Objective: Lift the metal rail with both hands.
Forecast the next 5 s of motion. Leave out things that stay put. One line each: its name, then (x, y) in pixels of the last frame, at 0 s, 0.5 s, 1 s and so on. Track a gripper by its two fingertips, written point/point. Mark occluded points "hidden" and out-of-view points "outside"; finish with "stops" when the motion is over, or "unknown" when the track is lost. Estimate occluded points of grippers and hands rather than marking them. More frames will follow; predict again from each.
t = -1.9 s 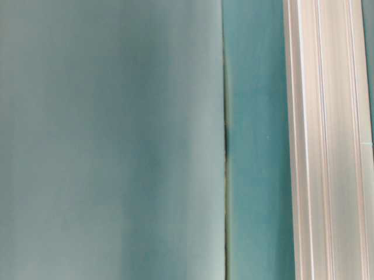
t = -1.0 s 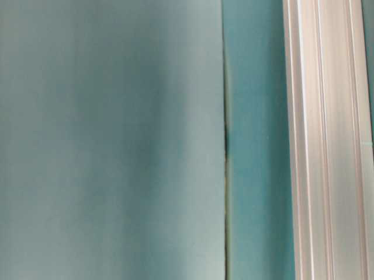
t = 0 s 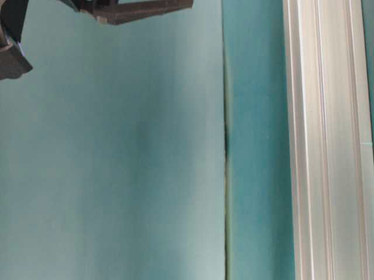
aluminium rail: (331, 142) (331, 142) (331, 142) (331, 142) (331, 142) (331, 142) (326, 145) (325, 144) (254, 143) (165, 143) (137, 145)
right gripper: (192, 3)/(190, 0) (215, 1)/(214, 0) (243, 0)/(241, 0) (274, 0)/(271, 0) (302, 0)/(298, 0) (317, 1)/(311, 0) (316, 0)/(311, 0) (316, 0)/(311, 0) (247, 0)/(243, 0) (170, 0)/(166, 0) outside

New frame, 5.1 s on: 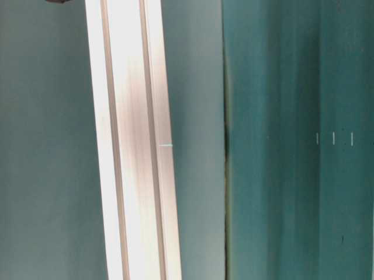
aluminium rail: (134, 145) (105, 143) hidden hidden (50, 138) (136, 139) (242, 140) (290, 140) (313, 141) (329, 140) (330, 140)
left gripper: outside outside outside outside outside (199, 279)/(196, 279) (246, 279)/(243, 279) (286, 279)/(283, 279) (305, 279)/(302, 279) (317, 279)/(314, 279) (318, 279)/(315, 279)

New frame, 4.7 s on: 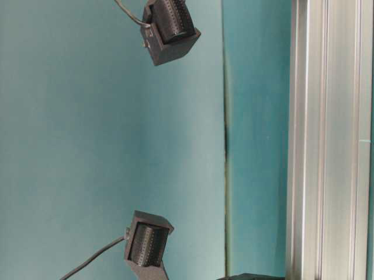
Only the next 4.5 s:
right gripper: outside outside outside outside outside (290, 6)/(297, 0) (244, 13)/(270, 0) outside outside outside

